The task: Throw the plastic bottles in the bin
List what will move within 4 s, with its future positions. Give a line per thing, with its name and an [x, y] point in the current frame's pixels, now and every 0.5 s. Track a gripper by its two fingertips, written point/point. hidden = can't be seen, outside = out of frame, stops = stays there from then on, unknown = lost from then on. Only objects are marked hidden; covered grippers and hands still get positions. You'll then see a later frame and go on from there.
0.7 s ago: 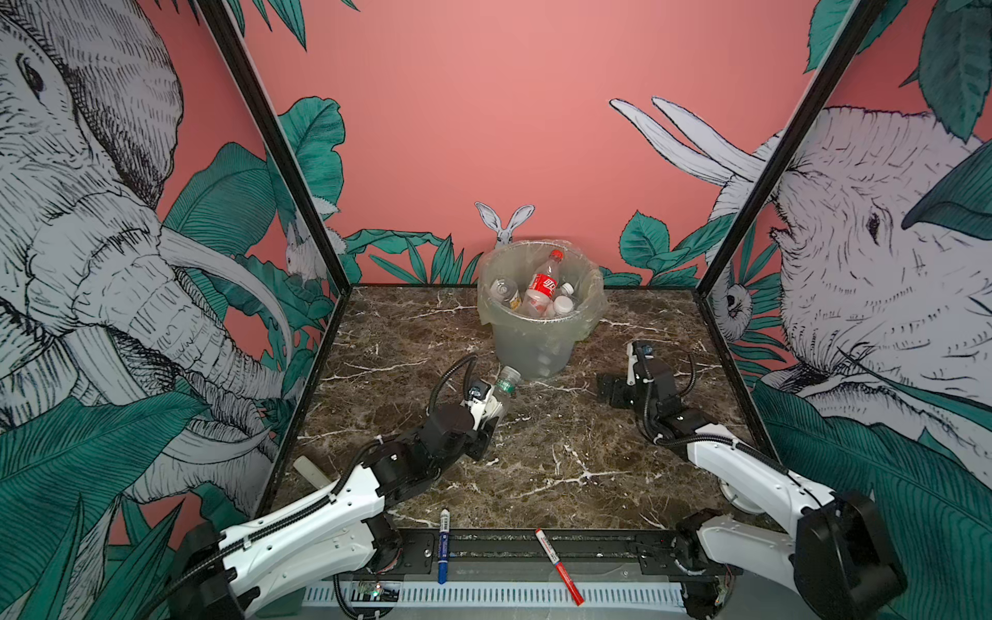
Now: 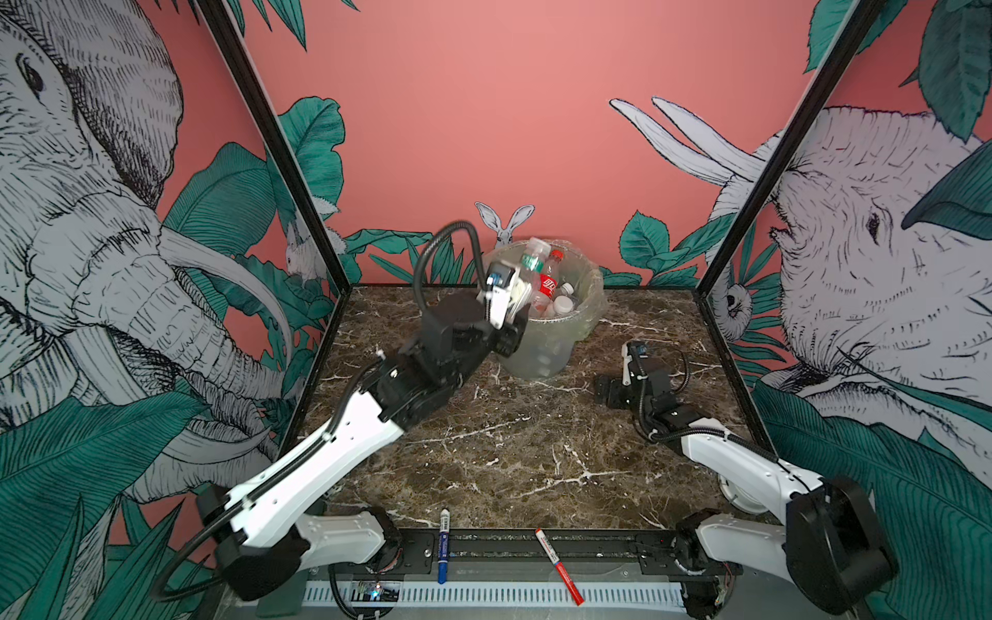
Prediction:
left gripper: [515, 270]/[533, 279] [487, 279]/[507, 285] [460, 288]/[481, 291] [434, 302]/[455, 303] [409, 322]/[429, 323] [388, 335]/[406, 335] [383, 344]/[401, 344] [388, 350]/[407, 350] [391, 346]/[409, 346]
right gripper: [625, 346]/[643, 344] [626, 344]/[645, 344] [628, 343]/[647, 343] [630, 340]/[648, 340] [632, 337]/[650, 336] [638, 341]/[655, 341] [645, 348]/[662, 348] [651, 350]/[669, 350] [654, 353]/[673, 353]

